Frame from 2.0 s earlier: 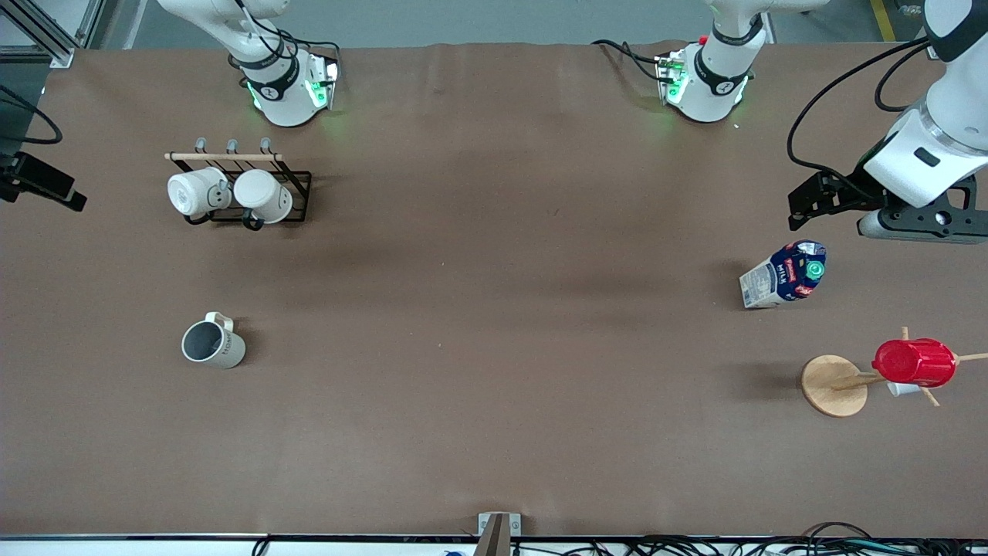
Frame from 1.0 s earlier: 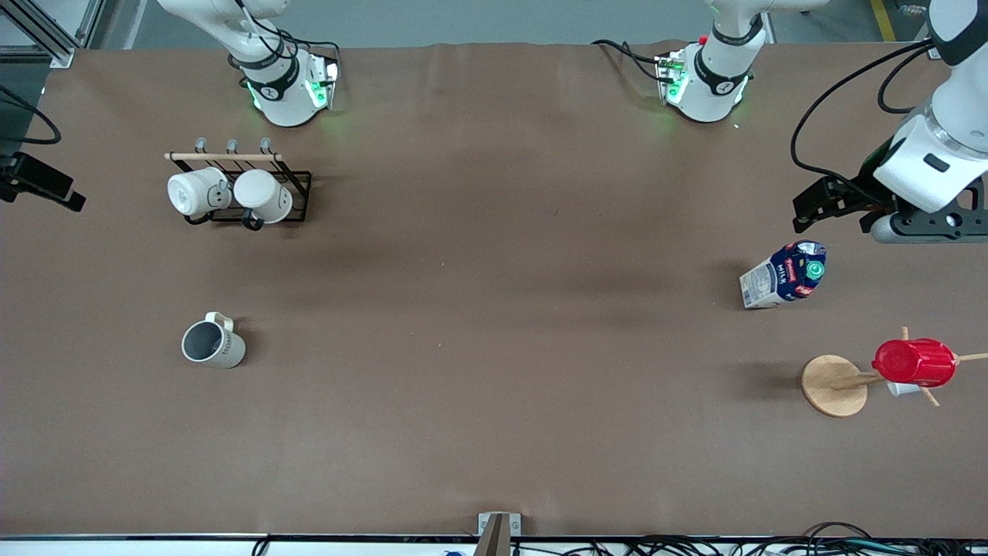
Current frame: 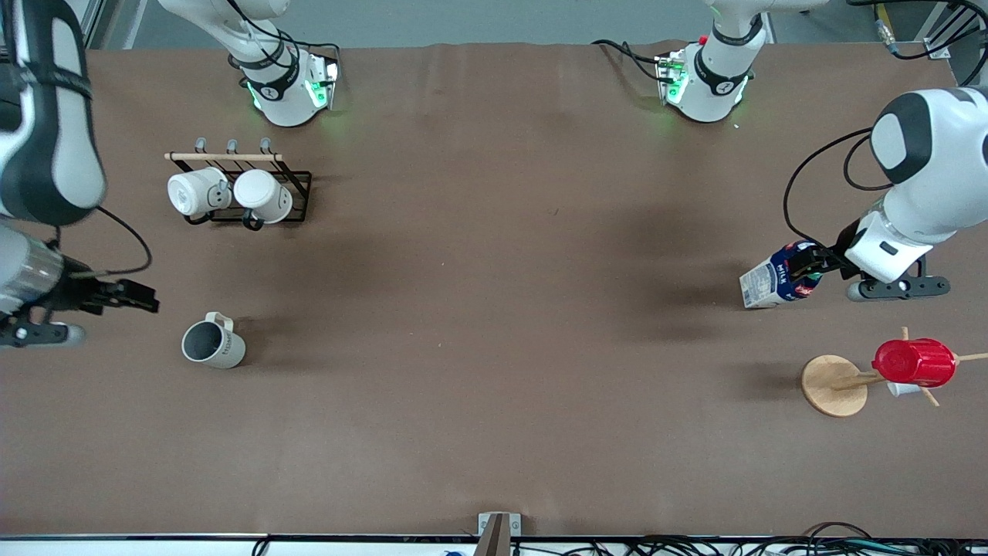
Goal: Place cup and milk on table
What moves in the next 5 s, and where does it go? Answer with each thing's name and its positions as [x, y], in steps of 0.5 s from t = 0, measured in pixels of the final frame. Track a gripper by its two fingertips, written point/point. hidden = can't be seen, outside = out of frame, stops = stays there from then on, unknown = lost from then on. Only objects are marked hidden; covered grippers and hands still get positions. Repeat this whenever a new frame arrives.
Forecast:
grey mug: [213, 341] [213, 341] [213, 341] [220, 341] [270, 333] [408, 299] [459, 284] [471, 283] stops
blue and white milk carton: [783, 275] [783, 275] [783, 275] [783, 275] [782, 275] [780, 275] [782, 279] [746, 283] [666, 281] [586, 278] [543, 281]
robot's left gripper: [792, 279]/[841, 276] [792, 278]/[839, 276] [787, 275]/[832, 277] [777, 280]/[819, 280] [773, 283]/[814, 284] [782, 286]/[801, 286] [790, 288]/[794, 288] [768, 287]/[771, 287] [685, 276]/[685, 276] [583, 272]/[583, 272] [537, 279]/[537, 279]
robot's right gripper: [102, 309]/[154, 307] [147, 341]/[192, 336] [167, 346]/[204, 342] [191, 345]/[195, 344] [246, 337]/[248, 337] [392, 297]/[394, 297] [449, 281]/[451, 281] [441, 280]/[463, 283] [311, 279]/[360, 294] [144, 237]/[200, 255] [14, 187]/[79, 197]

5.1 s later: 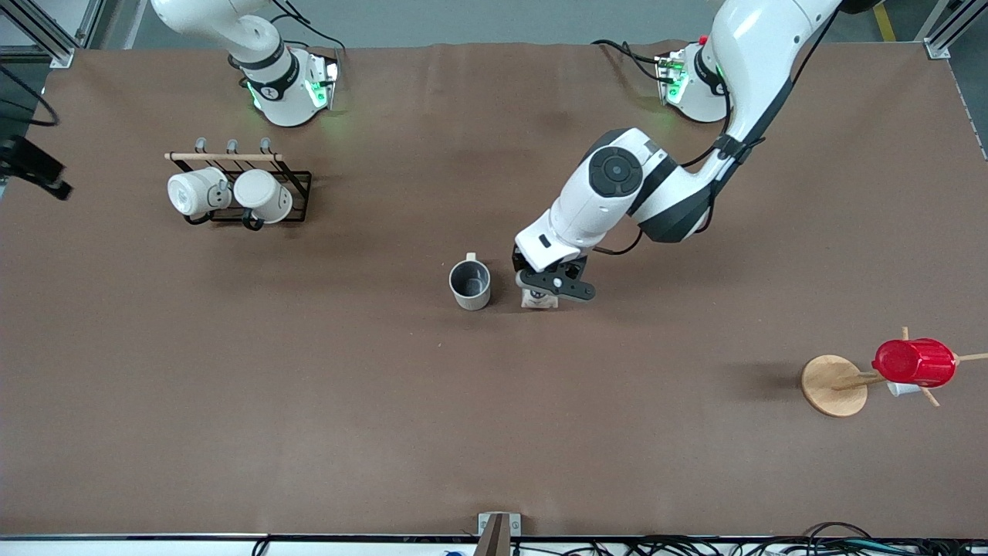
blue and white milk carton: [539, 281] [529, 282] [522, 280] stops
robot's left gripper: [533, 279]/[533, 279] [520, 278]/[520, 278] [514, 276]/[514, 276] [511, 277]/[511, 277] [509, 283]/[509, 283] [501, 282]/[513, 286] [490, 279]/[532, 291] [520, 279]/[568, 289] [601, 275]/[657, 279] [712, 253]/[769, 253] [797, 206]/[860, 209]
robot's right gripper: outside/[64, 194] outside/[8, 199] outside/[42, 204] outside/[46, 198] outside/[53, 199] outside/[54, 199] stops

